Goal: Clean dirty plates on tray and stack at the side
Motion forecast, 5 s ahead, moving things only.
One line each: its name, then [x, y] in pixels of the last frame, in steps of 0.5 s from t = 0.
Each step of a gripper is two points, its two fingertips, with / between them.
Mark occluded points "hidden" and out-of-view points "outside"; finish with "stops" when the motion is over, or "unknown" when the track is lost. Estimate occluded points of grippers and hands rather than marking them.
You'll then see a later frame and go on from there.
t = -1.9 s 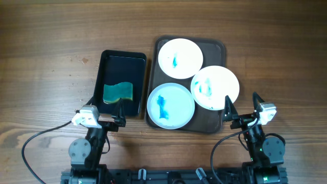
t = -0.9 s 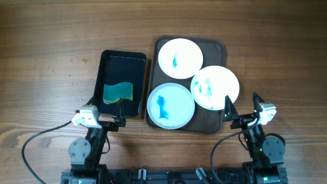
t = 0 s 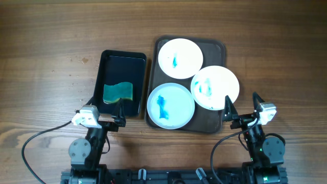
white plate: [215, 87] [215, 87] [215, 87] [215, 87] [215, 87] [215, 87] [217, 85] [219, 84] stops
robot's left gripper: [95, 97]/[120, 99] [95, 97]/[120, 99] [95, 97]/[120, 99] [94, 91]/[119, 93] [96, 77]/[122, 71] [100, 86]/[125, 78] [101, 87]/[125, 79] [113, 91]/[125, 87] [113, 92]/[122, 89] [118, 94]/[118, 94] [117, 81]/[117, 81]
robot's right gripper: [227, 96]/[253, 93] [227, 96]/[253, 93] [227, 96]/[252, 93] [228, 85]/[256, 79] [205, 85]/[225, 84] [191, 110]/[199, 109] [196, 101]/[196, 101] stops

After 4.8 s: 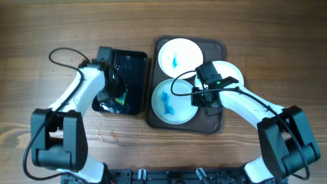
light blue plate: [175, 101] [175, 101] [175, 101] [176, 101] [178, 99] [180, 97] [179, 99] [176, 103] [174, 100] [176, 94] [181, 93]
white plate: [220, 83] [220, 83] [220, 83] [220, 82] [223, 81] [225, 80] stops
white plate: [180, 58] [180, 58] [180, 58] [180, 58] [181, 55] [182, 53] [182, 52] [182, 51] [182, 51] [183, 48] [183, 45]
green and yellow sponge: [118, 96] [129, 82] [178, 101] [170, 99] [178, 101] [187, 103] [185, 108] [178, 114] [175, 110] [172, 98] [176, 88]
robot's left gripper: [116, 96]/[116, 96] [126, 82]/[126, 82] [176, 100]/[176, 100] [166, 100]/[166, 100] [168, 113]/[168, 113] [180, 102]/[180, 102] [178, 93]/[178, 93] [172, 113]/[173, 113] [161, 115]/[161, 115] [163, 96]/[163, 96] [178, 98]/[178, 98]

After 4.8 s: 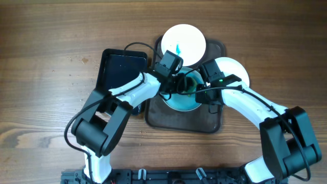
light blue plate: [183, 89] [177, 98] [177, 98] [169, 84] [157, 69] [131, 53] [135, 55] [148, 62] [255, 42] [273, 81] [273, 81]
green and yellow sponge: [189, 86] [158, 90] [123, 88] stops
robot's left gripper: [185, 87]/[185, 87] [155, 95]/[155, 95] [120, 89]/[120, 89] [99, 90]/[121, 78] [88, 90]/[110, 77] [83, 95]/[107, 82] [83, 96]/[107, 82] [83, 95]/[107, 81] stops
robot's right gripper: [204, 98]/[204, 98] [201, 100]/[201, 100] [201, 100]/[201, 100] [201, 91]/[202, 91] [174, 63]/[174, 62] [143, 42]/[143, 42] [141, 34]/[141, 34] [163, 48]/[163, 48] [286, 52]/[286, 53] [288, 93]/[290, 96] [242, 93]/[254, 101]

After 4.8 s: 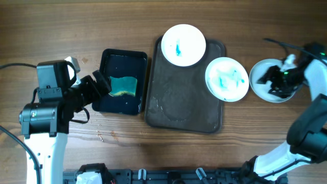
white plate: [227, 79] [226, 85] [189, 93] [183, 98] [183, 98] [182, 98] [182, 98] [178, 103] [179, 102] [180, 95] [181, 89]
green and yellow sponge: [122, 86] [122, 86] [122, 86] [122, 86] [136, 85] [149, 83] [176, 90] [181, 101] [180, 99] [175, 97] [175, 95]
robot's left gripper: [85, 92]/[108, 79] [85, 94]/[108, 80] [88, 93]/[111, 80] [108, 93]/[128, 85] [122, 86]/[123, 86] [135, 80]/[135, 80] [182, 88]/[182, 88] [185, 98]/[186, 98] [165, 99]/[165, 99] [190, 107]/[190, 107] [158, 96]/[159, 96]
robot's right gripper: [257, 83]/[268, 91] [243, 97]/[243, 97] [213, 95]/[213, 95] [210, 81]/[216, 81] [213, 89]/[220, 89] [202, 96]/[207, 96] [203, 97]/[203, 97] [202, 99]/[202, 99] [198, 100]/[198, 100] [204, 97]/[204, 98] [198, 97]/[198, 97]

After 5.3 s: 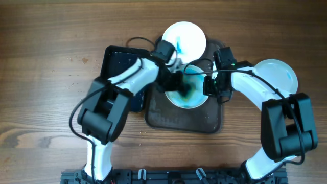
white plate: [187, 86] [185, 89] [183, 91] [173, 83] [146, 62] [124, 51] [132, 49] [131, 44] [135, 55] [172, 67] [259, 80]
green and yellow sponge: [185, 90] [186, 90] [154, 90] [129, 91] stops
robot's left gripper: [182, 89]/[183, 89] [178, 83]/[178, 83] [155, 79]/[156, 79] [114, 94]/[133, 87] [79, 74]/[100, 58] stops
robot's right gripper: [208, 93]/[208, 93] [208, 93]/[208, 93] [205, 93]/[206, 93] [207, 97]/[207, 97] [172, 51]/[172, 51] [141, 41]/[141, 41] [144, 39]/[145, 39] [143, 33]/[144, 33] [145, 34]/[145, 34] [218, 36]/[218, 36] [295, 94]/[298, 100]

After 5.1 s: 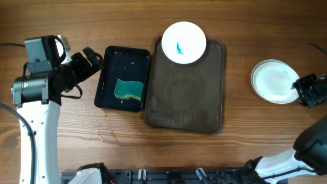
white plate: [184, 42] [184, 42] [180, 47] [190, 71] [185, 90] [183, 94] [183, 94] [183, 94] [183, 94] stops
green and yellow sponge: [129, 89] [129, 89] [129, 89] [129, 89] [129, 89] [129, 91] [129, 93] [132, 95] [150, 96] [168, 97] [183, 97]
robot's left gripper: [79, 74]/[101, 58] [79, 74]/[101, 58] [79, 74]/[100, 58] [79, 74]/[100, 58] [84, 79]/[105, 63] [114, 89]/[133, 84] [125, 91]/[130, 89] [130, 93]/[135, 92] [122, 85]/[122, 85] [160, 70]/[160, 70] [167, 94]/[167, 94]
robot's right gripper: [292, 89]/[297, 98] [206, 44]/[220, 42] [201, 47]/[201, 47] [218, 60]/[219, 60] [202, 92]/[208, 95] [207, 89]/[213, 88] [207, 90]/[213, 89] [207, 91]/[214, 90] [205, 90]/[214, 89] [204, 92]/[204, 92] [201, 94]/[201, 94]

